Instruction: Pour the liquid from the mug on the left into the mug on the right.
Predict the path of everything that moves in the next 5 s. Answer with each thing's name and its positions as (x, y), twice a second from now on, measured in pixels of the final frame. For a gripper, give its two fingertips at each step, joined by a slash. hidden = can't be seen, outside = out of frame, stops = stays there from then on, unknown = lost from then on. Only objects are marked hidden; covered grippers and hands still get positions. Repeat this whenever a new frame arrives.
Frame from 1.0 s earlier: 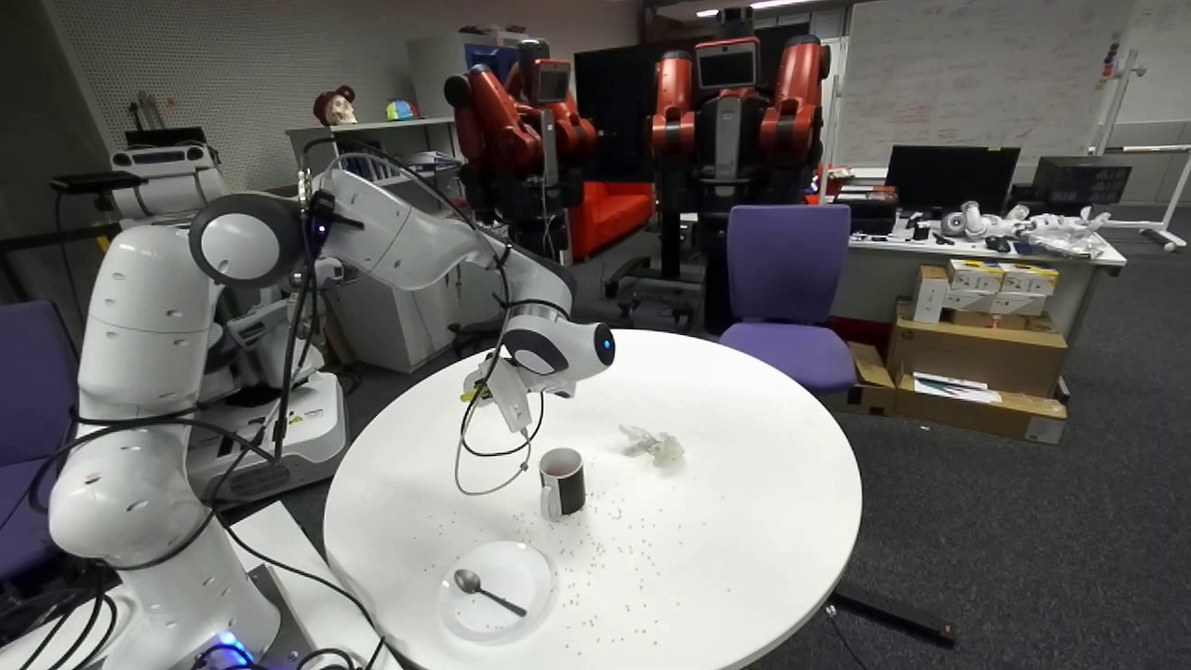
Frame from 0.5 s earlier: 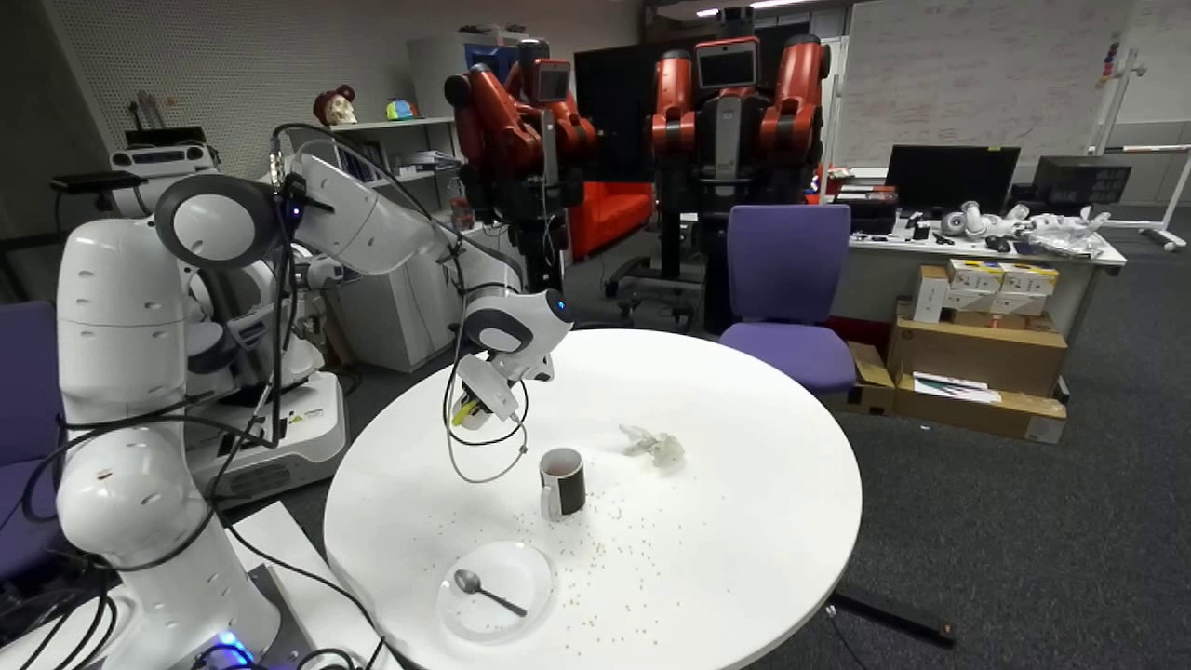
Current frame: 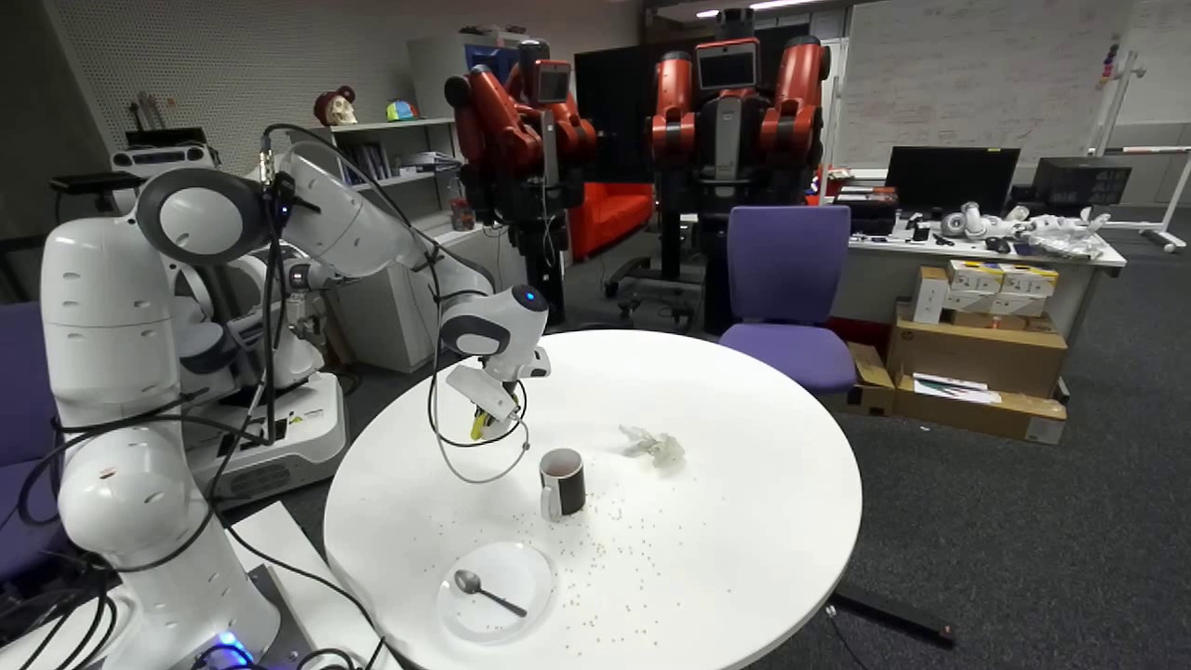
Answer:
white and yellow mug: (493, 419) (502, 438) (502, 445) stops
gripper: (486, 425)/(480, 421) (496, 446)/(490, 442) (497, 454)/(490, 451) (498, 459)/(491, 456) (497, 459)/(490, 457) (496, 456)/(489, 455) (498, 461)/(492, 459) (507, 458)/(485, 452) (520, 429)/(485, 422) (521, 393)/(486, 386) (514, 346)/(477, 342)

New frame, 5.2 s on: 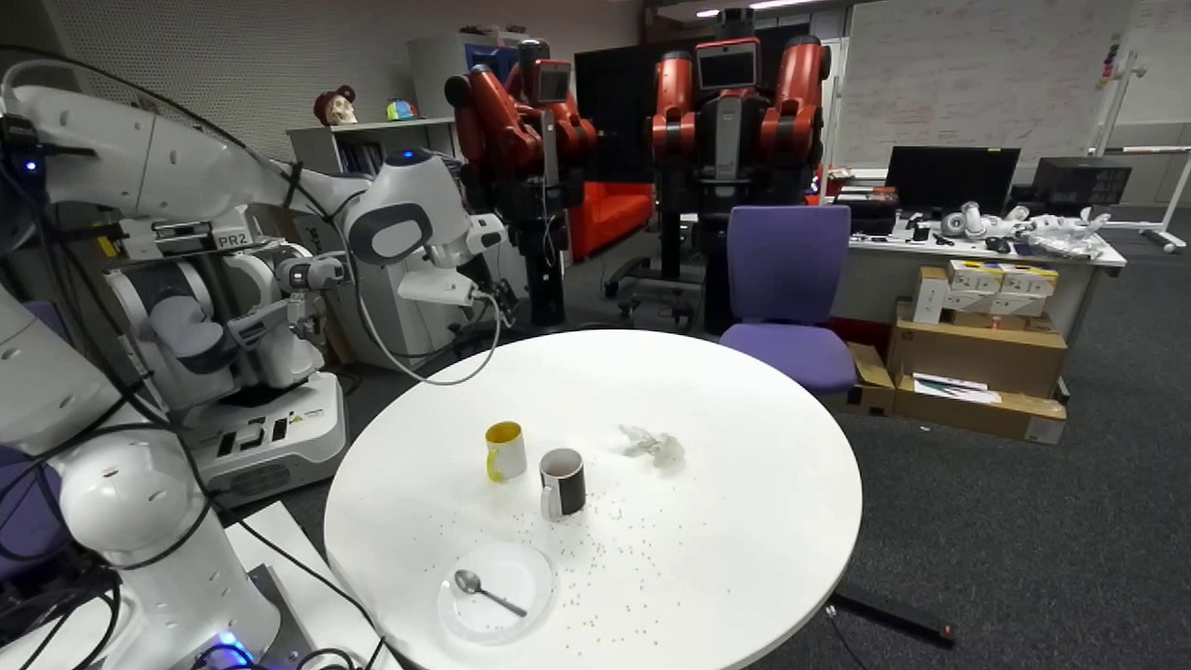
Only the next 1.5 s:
gripper: (511, 324)/(474, 320) (501, 275)/(463, 268) (508, 261)/(471, 251) (509, 261)/(472, 251)

